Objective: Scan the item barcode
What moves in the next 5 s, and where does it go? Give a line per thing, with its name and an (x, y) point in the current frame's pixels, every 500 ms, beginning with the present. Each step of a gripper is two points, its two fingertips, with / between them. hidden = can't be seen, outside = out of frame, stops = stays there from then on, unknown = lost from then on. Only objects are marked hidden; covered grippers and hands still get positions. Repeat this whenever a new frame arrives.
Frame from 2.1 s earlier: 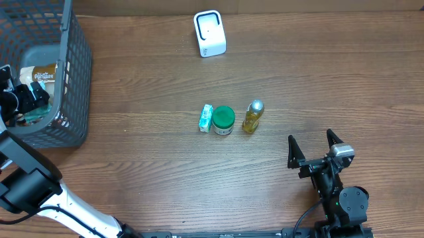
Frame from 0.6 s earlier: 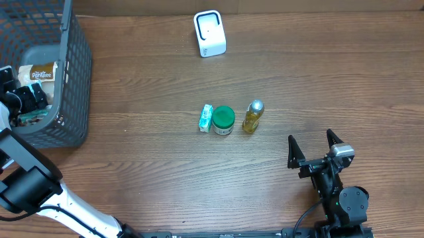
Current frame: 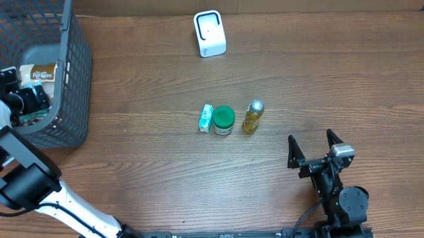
teal wipes packet: (33, 101) (34, 98) hidden hidden (52, 23) (122, 50) (193, 77) (216, 93) (216, 94) (214, 93) (208, 91)
robot's left gripper: (18, 108)/(48, 98) (38, 102)/(45, 99) (19, 81)/(26, 77) outside (62, 42)/(71, 40) (150, 60)/(158, 59) (201, 84)/(209, 85) (215, 97)/(223, 98) (216, 98)/(223, 99) (216, 98)/(224, 99) (207, 95)/(216, 96)

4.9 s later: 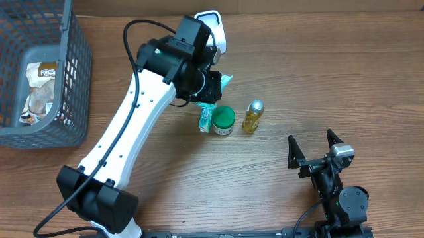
teal wipes packet: (210, 91) (201, 88) (197, 91) (192, 93) (187, 95) (184, 108) (183, 114) stops
robot's left gripper: (209, 96)/(217, 96) (192, 90)/(201, 89) (187, 96)/(195, 95) (176, 98)/(183, 98) (178, 100)/(188, 99) (175, 100)/(191, 100) (181, 101)/(185, 101) (181, 103)/(185, 103) (181, 102)/(185, 102) (181, 102)/(185, 102) (181, 109)/(185, 109)

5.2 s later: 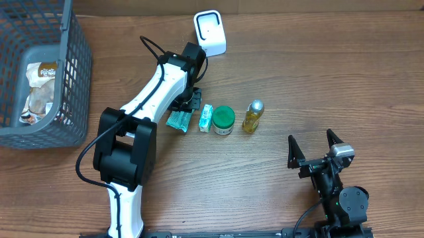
robot's left gripper: (181, 109)/(185, 110) (180, 111)/(185, 111) (180, 114)/(186, 114) (179, 102)/(185, 103) (140, 34)/(147, 34) (5, 47)/(27, 34) outside/(4, 69) (30, 118)/(53, 102) (29, 116)/(56, 97) (25, 122)/(50, 101) (30, 123)/(53, 102)

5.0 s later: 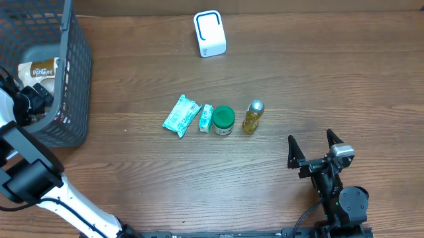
teal wipes packet: (182, 116) (182, 116) (182, 116) (182, 116) (182, 116) (182, 116) (182, 116) (182, 116) (185, 120) (189, 127) (189, 127)
brown and cream snack pouch: (40, 91) (27, 66) (14, 42) (30, 38) (112, 59) (159, 77) (155, 91) (155, 100) (162, 109) (167, 114) (164, 109)
robot's left gripper: (30, 123)/(53, 102) (48, 111)/(52, 107) (5, 75)/(7, 72) (15, 61)/(18, 57) (109, 82)/(113, 79) (144, 95)/(148, 93) (141, 105)/(145, 104) (145, 111)/(148, 110) (148, 122)/(151, 120) (153, 127)/(157, 125) (151, 120)/(155, 118)

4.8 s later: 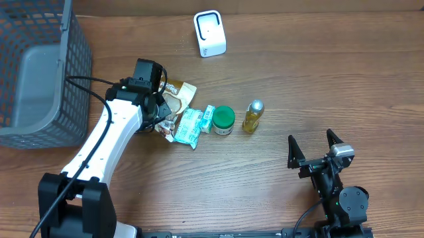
brown and cream snack pouch: (165, 108) (163, 110) (160, 110) (158, 113) stops
robot's left gripper: (152, 119)/(155, 117) (151, 122)/(155, 120) (150, 122)/(153, 119) (148, 126)/(152, 123) (139, 132)/(161, 118) (146, 112)/(163, 106) (148, 127)/(160, 124) (144, 128)/(160, 124) (115, 93)/(147, 79) stops

